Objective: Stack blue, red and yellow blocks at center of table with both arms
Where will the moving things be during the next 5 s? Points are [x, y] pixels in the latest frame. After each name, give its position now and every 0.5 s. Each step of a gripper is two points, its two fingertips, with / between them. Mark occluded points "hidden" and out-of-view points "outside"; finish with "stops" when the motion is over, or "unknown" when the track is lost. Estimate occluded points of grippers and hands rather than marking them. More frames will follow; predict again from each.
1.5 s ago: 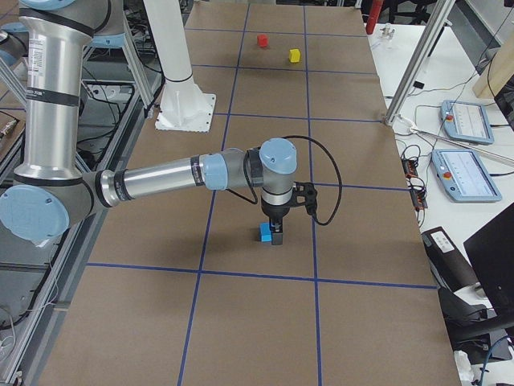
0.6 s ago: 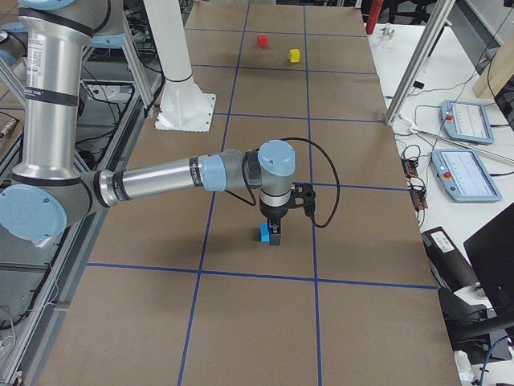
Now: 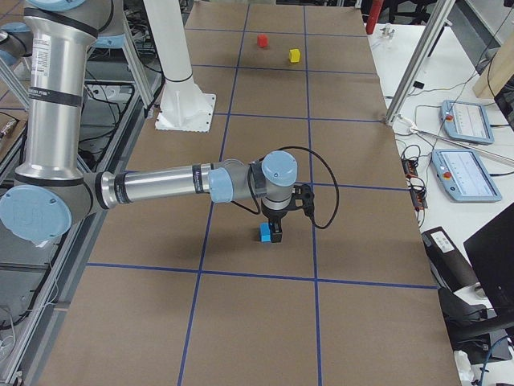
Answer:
blue block: [266, 232] [266, 232] [266, 232] [266, 232] [267, 233] [267, 234] [272, 221] [291, 172] [300, 135] [296, 126] [293, 116]
robot's right gripper: [271, 212]/[274, 238] [273, 210]/[275, 233] [276, 212]/[276, 234] [273, 216]/[273, 237] [267, 220]/[266, 241] [264, 224]/[264, 245] [271, 217]/[271, 229] [294, 163]/[293, 174] [301, 110]/[299, 119] [297, 100]/[295, 108] [294, 105]/[292, 112]

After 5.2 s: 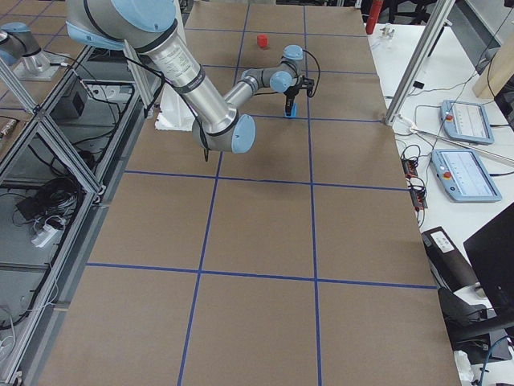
red block: [262, 40] [262, 40] [262, 40] [262, 40] [262, 40] [262, 40] [264, 42] [268, 45] [272, 48] [279, 61] [287, 78]
robot's left gripper: outside/[288, 0] outside/[289, 1] [294, 12]/[293, 19] [281, 20]/[281, 27] [270, 27]/[273, 34] [264, 29]/[267, 37] [261, 33]/[265, 40] [261, 35]/[263, 41] [265, 41]/[267, 45] [281, 57]/[282, 62] [290, 82]/[290, 88]
robot's right gripper: [290, 107]/[289, 115] [288, 107]/[286, 117] [293, 99]/[291, 113] [293, 103]/[292, 118] [293, 103]/[291, 117] [292, 103]/[290, 118] [292, 104]/[291, 118] [291, 106]/[290, 120] [291, 112]/[289, 127] [293, 134]/[293, 151] [295, 160]/[298, 178]

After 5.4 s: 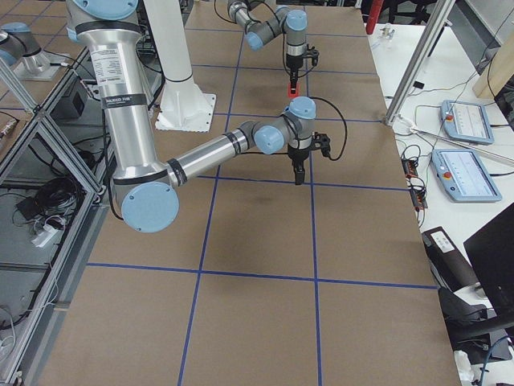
red block: [293, 92] [292, 96] [291, 100] [290, 104] stops
robot's left gripper: [295, 89]/[293, 95] [294, 94]/[292, 101] [292, 98]/[289, 104] stops

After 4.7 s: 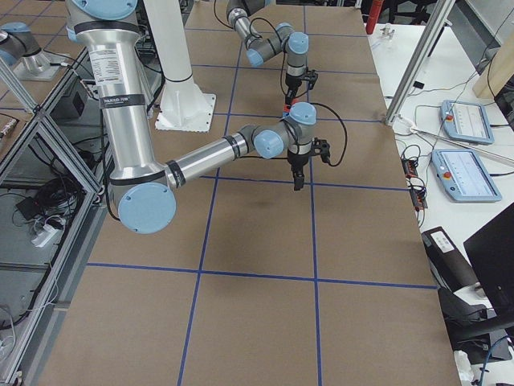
robot's left gripper: [292, 101]/[288, 107] [292, 101]/[288, 108] [292, 101]/[288, 108] [292, 101]/[288, 108] [293, 98]/[288, 109] [292, 95]/[287, 107] [291, 68]/[286, 79] [291, 44]/[288, 54] [291, 44]/[292, 53] [292, 47]/[294, 56] [293, 50]/[296, 58]

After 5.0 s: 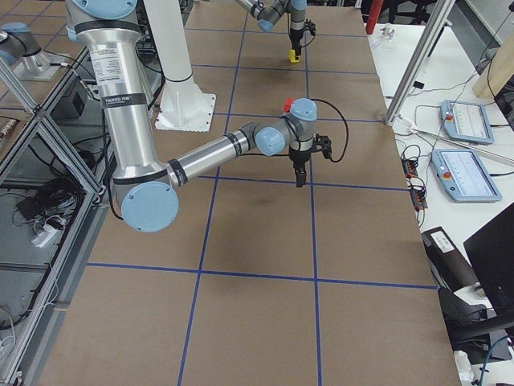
yellow block: [295, 55] [298, 59] [299, 66] [296, 79] [292, 91] [292, 94] stops
robot's left gripper: [293, 50]/[296, 58] [294, 54]/[296, 60] [300, 62]/[301, 68] [296, 81]/[296, 87] [292, 90]/[291, 96] stops

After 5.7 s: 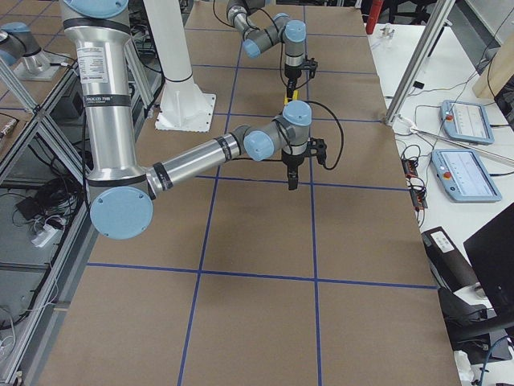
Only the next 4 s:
robot's left gripper: [292, 94]/[290, 101] [293, 89]/[289, 100] [292, 67]/[289, 77] [292, 28]/[287, 38] [296, 1]/[292, 9] outside stops
robot's right gripper: [290, 169]/[291, 188] [290, 168]/[292, 188] [294, 171]/[294, 191] [298, 178]/[298, 200] [296, 179]/[296, 202] [293, 199]/[295, 224] [294, 208]/[295, 233] [296, 209]/[298, 235] [304, 213]/[303, 238]

